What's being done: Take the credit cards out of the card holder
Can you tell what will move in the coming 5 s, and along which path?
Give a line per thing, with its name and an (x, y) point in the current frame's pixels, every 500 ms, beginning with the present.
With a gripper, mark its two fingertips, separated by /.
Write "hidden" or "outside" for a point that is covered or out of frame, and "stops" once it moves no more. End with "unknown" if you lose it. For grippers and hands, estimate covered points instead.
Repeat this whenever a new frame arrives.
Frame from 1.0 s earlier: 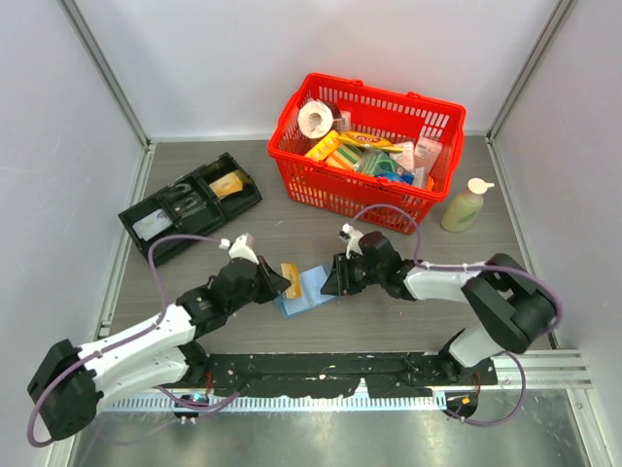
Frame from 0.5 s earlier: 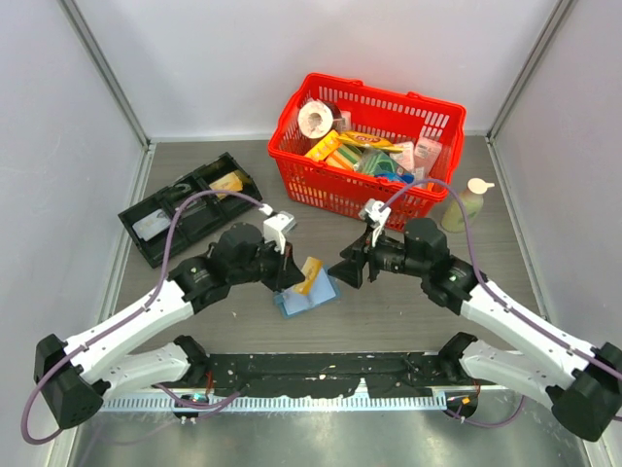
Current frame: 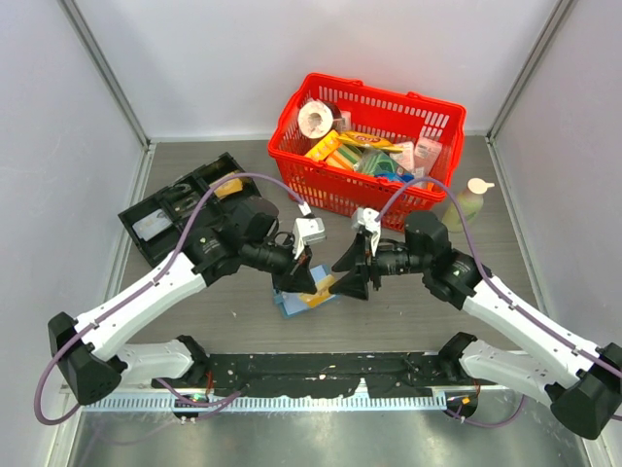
yellow credit card: (319, 291) (320, 284) (316, 264) (317, 254) (307, 248) (246, 213) (222, 179) (225, 181) stops
robot's left gripper: (317, 291)/(317, 291) (308, 275)/(316, 299) (278, 246)/(299, 261) (300, 247)/(308, 253) (305, 248)/(305, 248) (241, 209)/(241, 209) (217, 168)/(217, 167) (218, 175)/(224, 167) (196, 174)/(217, 153) (164, 221)/(194, 201) (145, 269)/(177, 249)
robot's right gripper: (329, 289)/(331, 269) (327, 283)/(327, 283) (328, 261)/(328, 261) (331, 251)/(331, 251) (331, 251)/(333, 247) (345, 241)/(362, 233) (388, 233)/(416, 227) (395, 231)/(425, 226) (411, 229)/(444, 226) (456, 234)/(492, 239) (468, 242)/(504, 250)

